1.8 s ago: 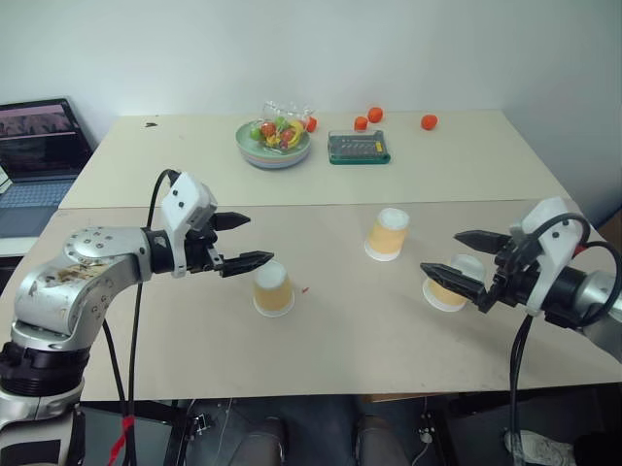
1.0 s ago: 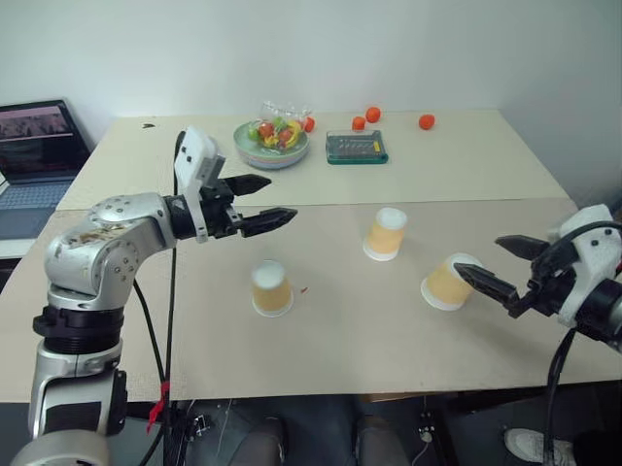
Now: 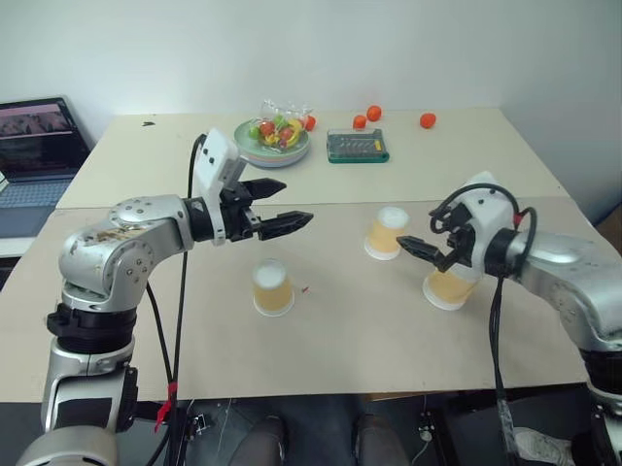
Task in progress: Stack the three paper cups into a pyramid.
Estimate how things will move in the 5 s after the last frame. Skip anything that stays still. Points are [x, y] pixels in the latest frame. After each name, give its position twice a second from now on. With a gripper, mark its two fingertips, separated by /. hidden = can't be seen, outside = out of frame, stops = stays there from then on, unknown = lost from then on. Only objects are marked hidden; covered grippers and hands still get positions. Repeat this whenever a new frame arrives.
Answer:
yellow paper cup: [384, 233] [384, 233] [383, 231] [379, 227] [379, 227] [381, 230] [381, 231] [353, 216] [326, 225] [315, 246] [321, 249]
left gripper: [314, 215]/[287, 185] [311, 215]/[283, 187] [310, 218]/[282, 190] [309, 219]/[280, 191] [310, 220]/[280, 192] [311, 220]/[282, 192] [312, 220]/[283, 192] [314, 222]/[285, 193] [315, 223]/[287, 194] [300, 227]/[273, 196] [262, 235]/[240, 200]
right gripper: [396, 239]/[429, 214] [376, 214]/[404, 188] [372, 221]/[396, 195] [370, 225]/[393, 199] [369, 225]/[390, 198] [371, 226]/[392, 200] [372, 228]/[392, 203] [344, 213]/[367, 187] [317, 221]/[340, 195] [307, 241]/[328, 217] [312, 245]/[333, 221]

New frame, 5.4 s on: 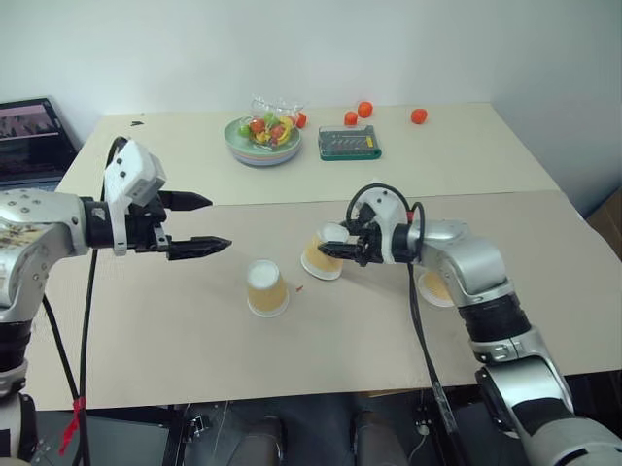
yellow paper cup: [449, 280] [449, 280] [449, 280] [449, 280] [449, 280] [447, 278] [440, 274] [427, 269] [402, 261] [379, 256] [363, 259]
left gripper: [232, 242]/[213, 203] [241, 241]/[223, 202] [255, 243]/[237, 205] [268, 242]/[252, 204] [277, 240]/[264, 203] [275, 240]/[262, 203] [274, 239]/[260, 201] [275, 240]/[260, 202] [279, 243]/[265, 204] stops
right gripper: [317, 248]/[337, 224] [330, 222]/[355, 202] [371, 164]/[400, 148] [436, 226]/[469, 209] [454, 282]/[487, 267] [443, 287]/[474, 273] [437, 277]/[467, 263] [419, 267]/[449, 250] [394, 258]/[421, 237] [371, 254]/[396, 230] [354, 258]/[377, 233]

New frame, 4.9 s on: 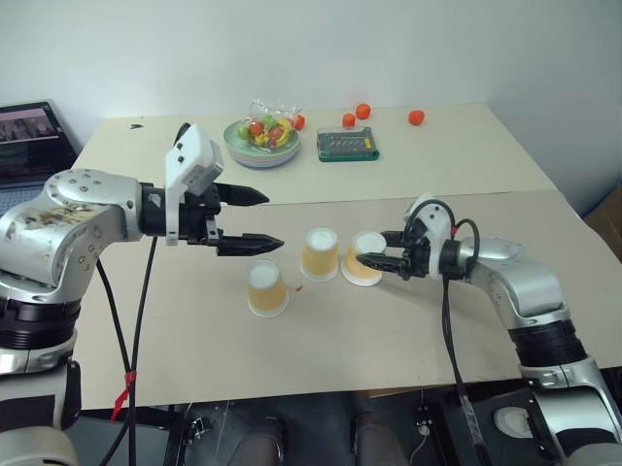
yellow paper cup: [269, 288] [269, 288] [269, 288] [269, 288] [269, 288] [269, 288] [269, 288] [270, 288] [272, 287] [279, 219] [307, 203]
left gripper: [285, 243]/[270, 200] [280, 248]/[264, 206] [279, 253]/[265, 212] [251, 275]/[238, 237] [230, 291]/[212, 252] [252, 311]/[229, 274] [275, 304]/[251, 270] [287, 293]/[260, 261] [292, 282]/[269, 258] [302, 213]/[273, 178] [330, 195]/[305, 164]
right gripper: [356, 257]/[379, 233] [346, 260]/[370, 234] [385, 261]/[405, 237] [416, 292]/[435, 262] [392, 283]/[411, 255] [390, 275]/[407, 246] [397, 273]/[417, 245] [399, 272]/[419, 244] [399, 272]/[421, 244] [400, 277]/[421, 249] [399, 292]/[422, 266]

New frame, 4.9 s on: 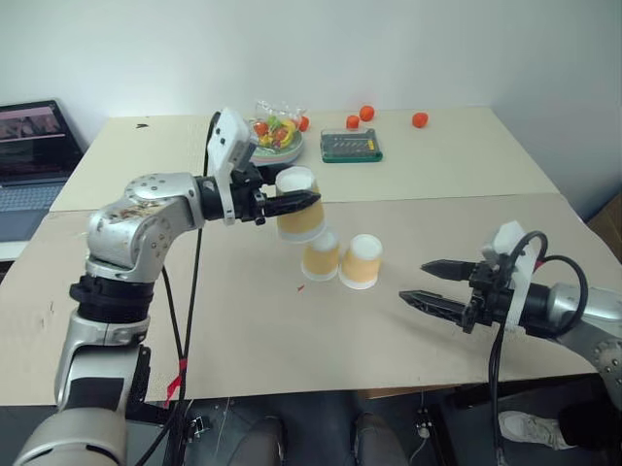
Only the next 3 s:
yellow paper cup: [299, 205] [339, 197] [344, 209] [346, 221] [346, 226] stops
left gripper: [322, 195]/[295, 165] [363, 193]/[345, 158] [367, 207]/[352, 173] [370, 216]/[357, 178] [371, 212]/[359, 174] [355, 164]/[335, 129] [324, 131]/[298, 100]
right gripper: [398, 293]/[421, 267] [402, 287]/[427, 263] [405, 289]/[432, 266] [408, 288]/[436, 265] [410, 286]/[438, 263] [412, 282]/[440, 259] [414, 282]/[441, 258]

